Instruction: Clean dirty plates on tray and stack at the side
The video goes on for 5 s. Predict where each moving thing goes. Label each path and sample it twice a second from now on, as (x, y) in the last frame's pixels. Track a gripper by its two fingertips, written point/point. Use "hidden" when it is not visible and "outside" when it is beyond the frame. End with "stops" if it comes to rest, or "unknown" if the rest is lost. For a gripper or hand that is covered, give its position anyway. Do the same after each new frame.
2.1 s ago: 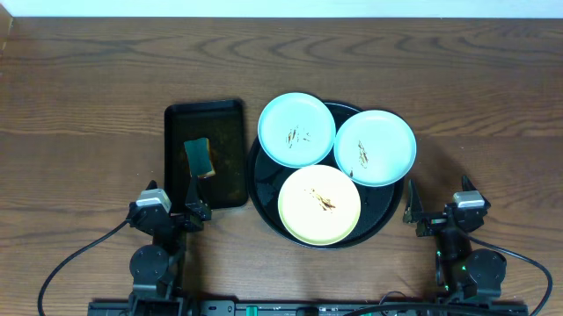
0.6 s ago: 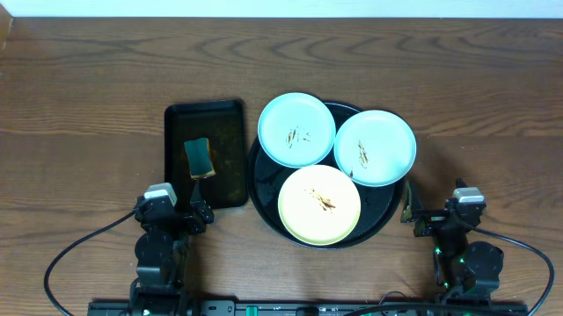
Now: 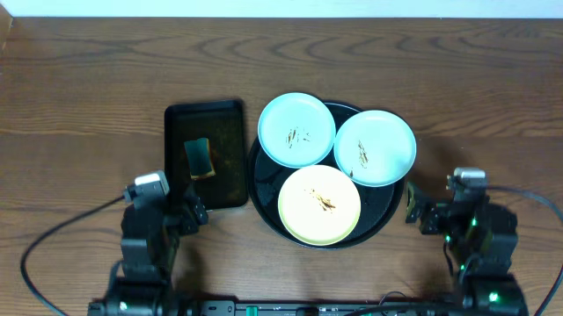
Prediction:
green and orange sponge: (200, 158) (200, 158) (200, 158) (200, 158) (200, 158) (200, 158) (200, 158) (200, 158) (201, 162) (203, 165) (233, 170)
robot's left gripper: (160, 181)/(201, 175) (165, 170)/(210, 161) (173, 139)/(217, 131) (187, 138)/(220, 132) (198, 151)/(217, 147) (200, 149)/(215, 147) (194, 143)/(220, 138) (198, 144)/(216, 140) (205, 146)/(208, 145) (205, 148)/(207, 147) (211, 144)/(212, 144)
robot's right gripper: (410, 184)/(455, 184) (394, 168)/(435, 167) (380, 170)/(410, 167) (358, 180)/(388, 176) (360, 179)/(391, 176) stops

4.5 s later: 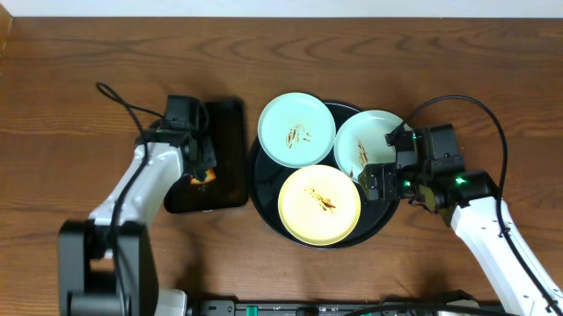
green and orange sponge: (201, 165) (231, 169) (260, 174) (291, 181) (324, 196) (337, 204) (334, 201) (323, 191) (287, 186) (258, 179) (232, 172)
robot's left gripper: (205, 149)/(206, 148) (210, 144)/(212, 144) (238, 140)/(239, 140) (303, 172)/(305, 172) (337, 188)/(338, 189) (347, 198)/(349, 198) (356, 207)/(357, 207) (329, 185)/(331, 185) (299, 175)/(300, 175) (241, 150)/(243, 150) (215, 143)/(217, 142)
robot's right gripper: (360, 178)/(395, 175) (361, 178)/(395, 175) (362, 183)/(392, 181) (355, 200)/(372, 199) (360, 206)/(364, 206) (362, 206)/(362, 206) (362, 206)/(362, 206) (362, 206)/(362, 206) (360, 206)/(364, 206) (357, 205)/(366, 205) (356, 204)/(356, 204)

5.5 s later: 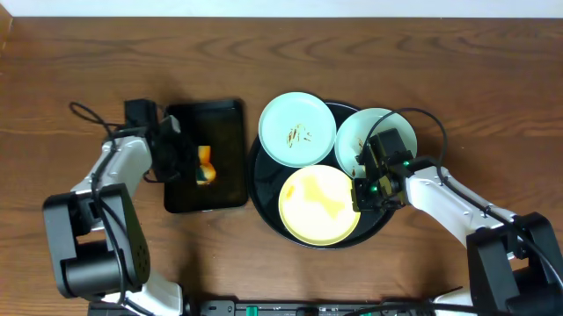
yellow plate: (319, 205) (320, 202) (329, 192) (334, 180) (323, 174) (321, 159) (325, 157) (364, 149) (445, 129) (480, 149) (485, 156)
robot's left gripper: (200, 150)/(201, 150) (211, 149)/(213, 149) (203, 156)/(205, 156) stops
robot's right gripper: (356, 204)/(356, 204) (356, 204)/(356, 204) (369, 182)/(369, 182) (374, 170)/(374, 170) (358, 165)/(358, 165) (357, 143)/(357, 143) (360, 142)/(360, 142) (403, 131)/(403, 131) (498, 145)/(498, 145) (520, 170)/(520, 170) (516, 179)/(517, 180)

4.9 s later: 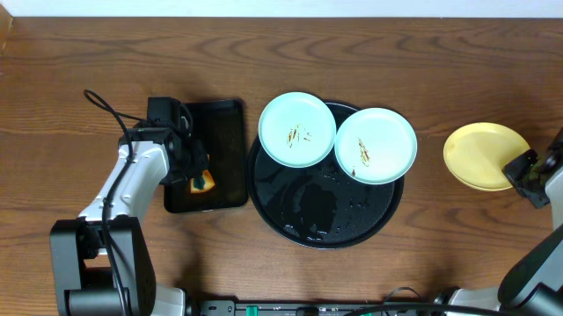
green and orange sponge: (201, 174) (201, 174) (201, 174) (201, 174) (201, 174) (202, 174) (244, 166) (304, 170) (339, 194) (325, 196) (290, 182)
yellow plate: (487, 156) (474, 155) stops
light blue plate: (376, 146) (376, 146) (376, 146) (376, 146) (373, 152) (364, 173) (351, 181) (341, 188) stops
robot's left gripper: (202, 157)/(204, 156) (202, 157)/(204, 156) (202, 157)/(204, 156) (202, 157)/(204, 156) (202, 157)/(204, 156) (203, 157)/(205, 157) (223, 143)/(224, 143) (317, 156)/(318, 156) (356, 194)/(357, 194) (335, 183)/(336, 183) (318, 167)/(319, 167)
robot's right gripper: (520, 180)/(520, 180) (489, 154)/(499, 166) (420, 142)/(436, 148) (408, 142)/(422, 144) (412, 158)/(412, 158) (402, 180)/(402, 180) (387, 184)/(387, 184) (379, 188)/(379, 188) (378, 189)/(378, 189) (379, 191)/(379, 191) (376, 192)/(382, 192)

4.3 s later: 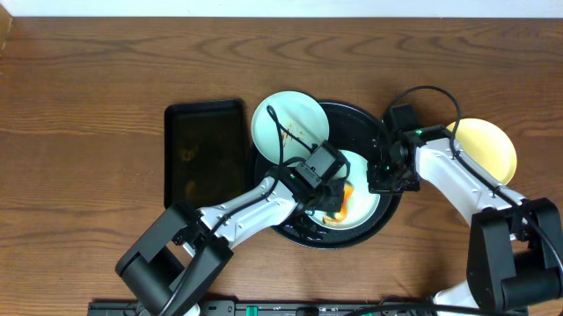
green and orange sponge: (339, 202) (304, 187) (270, 173) (235, 163) (207, 167) (215, 161) (212, 164) (214, 166) (211, 170) stops
light blue plate: (340, 190) (338, 189) (336, 188) (335, 187) (335, 187) (334, 185) (337, 178) (350, 164) (368, 157) (375, 154) (377, 148)
robot's left gripper: (348, 194)/(350, 194) (322, 173)/(323, 173) (295, 158)/(297, 158) (223, 139)/(225, 139) (209, 150)/(210, 149) (212, 145)/(213, 144) (211, 147)/(212, 147) (205, 155)/(206, 154) (202, 161)/(203, 160) (206, 157)/(207, 156) (206, 157)/(207, 156)
robot's right gripper: (378, 189)/(378, 189) (379, 192)/(379, 192) (371, 189)/(385, 190) (368, 183)/(381, 184) (372, 189)/(372, 189) (371, 188)/(371, 188) (377, 172)/(377, 172) (392, 166)/(392, 166) (410, 146)/(410, 146) (413, 144)/(413, 144) (413, 137)/(413, 137)

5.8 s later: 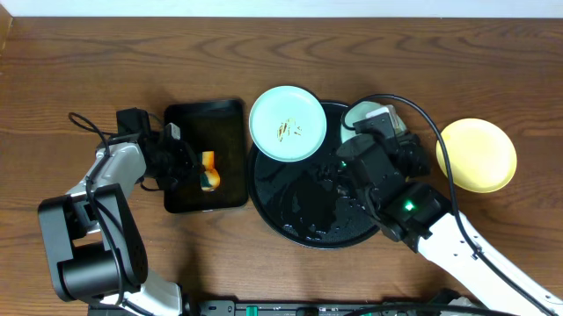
green and orange sponge: (209, 171) (210, 171) (232, 172) (267, 173) (295, 182) (308, 188) (323, 183) (319, 182) (312, 181) (295, 171) (227, 159)
light blue plate: (375, 140) (375, 148) (362, 167) (345, 182) (340, 187) (339, 179) (339, 175) (338, 175) (338, 177) (339, 181) (341, 182)
robot's left gripper: (206, 157)/(207, 156) (206, 157)/(207, 156) (212, 147)/(213, 146) (269, 154)/(270, 154) (302, 171)/(304, 171) (318, 180)/(319, 180) (334, 172)/(335, 172) (322, 174)/(324, 174) (316, 175)/(318, 175) (298, 161)/(300, 161) (216, 137)/(218, 137)
robot's right gripper: (409, 132)/(409, 132) (408, 137)/(408, 137) (393, 165)/(393, 165) (382, 182)/(382, 182) (363, 180)/(388, 179) (375, 177)/(375, 177) (374, 179)/(374, 179) (375, 181)/(375, 181) (376, 185)/(376, 185) (377, 186)/(380, 186) (381, 184)/(381, 184)

